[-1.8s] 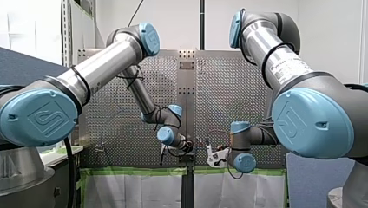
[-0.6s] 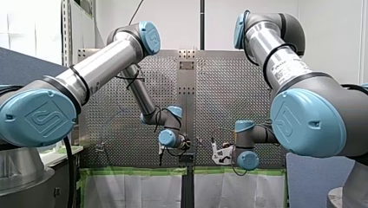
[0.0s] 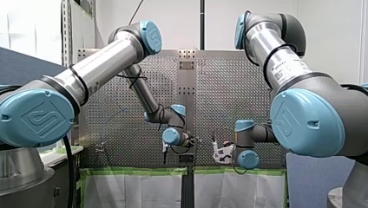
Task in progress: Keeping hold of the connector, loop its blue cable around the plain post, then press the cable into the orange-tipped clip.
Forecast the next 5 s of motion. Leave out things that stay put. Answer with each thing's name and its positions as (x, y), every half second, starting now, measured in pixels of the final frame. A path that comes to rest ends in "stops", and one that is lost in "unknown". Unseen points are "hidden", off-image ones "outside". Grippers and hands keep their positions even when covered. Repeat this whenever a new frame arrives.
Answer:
robot's left gripper: (192, 142) (192, 145) (191, 144) (190, 143) (189, 144) (189, 144) (188, 144) (186, 145) (185, 145) (182, 147) (187, 147)

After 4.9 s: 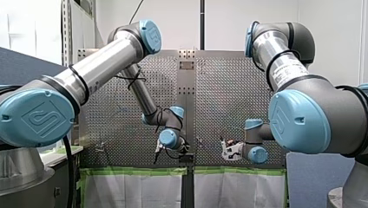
robot's left gripper: (186, 149) (192, 145) (196, 145) (195, 145) (191, 145) (189, 146) (187, 147) (186, 149) (185, 149) (185, 141) (191, 126)
robot's right gripper: (233, 146) (233, 146) (233, 146) (233, 147) (235, 153) (234, 154) (231, 156) (226, 156) stops

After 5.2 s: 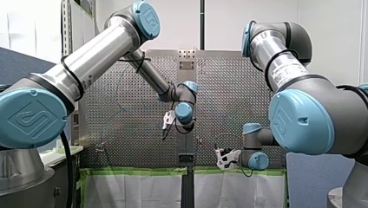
robot's left gripper: (189, 126) (183, 128) (181, 133) (182, 136) (178, 133) (179, 142) (182, 137) (180, 137) (183, 143) (181, 143) (182, 146)

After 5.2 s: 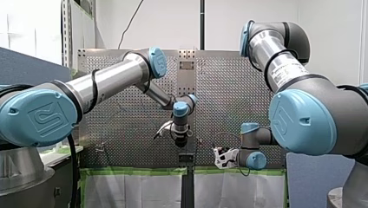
robot's left gripper: (182, 148) (184, 160) (178, 173) (178, 172) (178, 172) (179, 167) (178, 157) (180, 148) (180, 153) (185, 149) (188, 146)
robot's right gripper: (222, 153) (221, 153) (221, 153) (221, 153) (221, 153) (221, 153) (224, 153) (228, 152) (229, 152) (229, 151) (232, 151)

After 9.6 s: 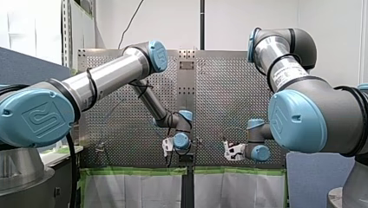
robot's left gripper: (187, 144) (188, 144) (191, 140) (192, 147) (193, 143) (199, 145) (198, 142) (197, 142) (197, 142) (196, 141) (190, 128)

